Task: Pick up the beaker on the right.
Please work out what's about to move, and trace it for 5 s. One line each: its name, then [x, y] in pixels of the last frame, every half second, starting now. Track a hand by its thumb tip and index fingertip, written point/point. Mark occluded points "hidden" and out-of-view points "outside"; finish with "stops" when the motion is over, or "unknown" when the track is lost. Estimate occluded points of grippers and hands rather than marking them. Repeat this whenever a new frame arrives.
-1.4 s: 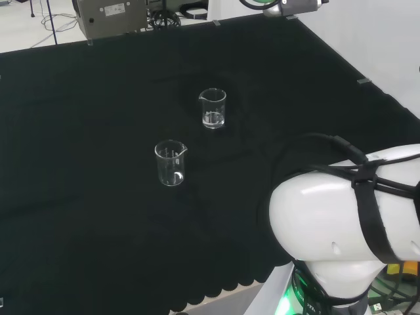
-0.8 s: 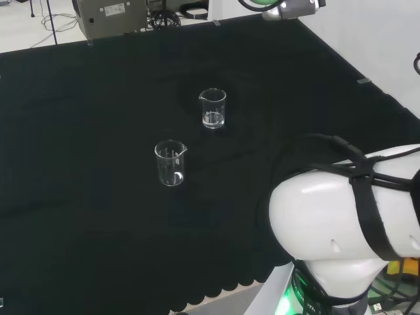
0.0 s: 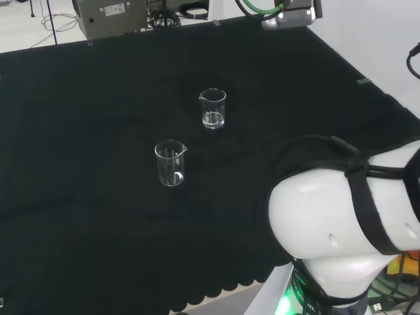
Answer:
five-fingered robot hand: outside outside [223, 57]/[234, 30] [222, 62]/[232, 35] [218, 74]/[225, 49] [214, 86]/[218, 63] [214, 94]/[216, 70] [213, 100]/[214, 75] [212, 106]/[211, 80] [209, 113]/[207, 87] [206, 114]/[205, 88]

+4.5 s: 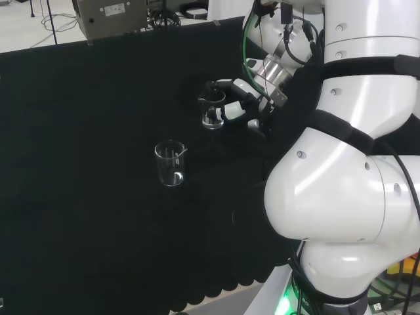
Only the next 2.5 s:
glass beaker with clear liquid: [212, 109] [211, 110] [211, 109] [212, 108] [212, 110] [215, 95]
five-fingered robot hand: [209, 113]/[207, 87] [206, 114]/[205, 88] [205, 114]/[204, 89] [204, 115]/[205, 93] [202, 117]/[205, 96] [204, 104]/[206, 81]

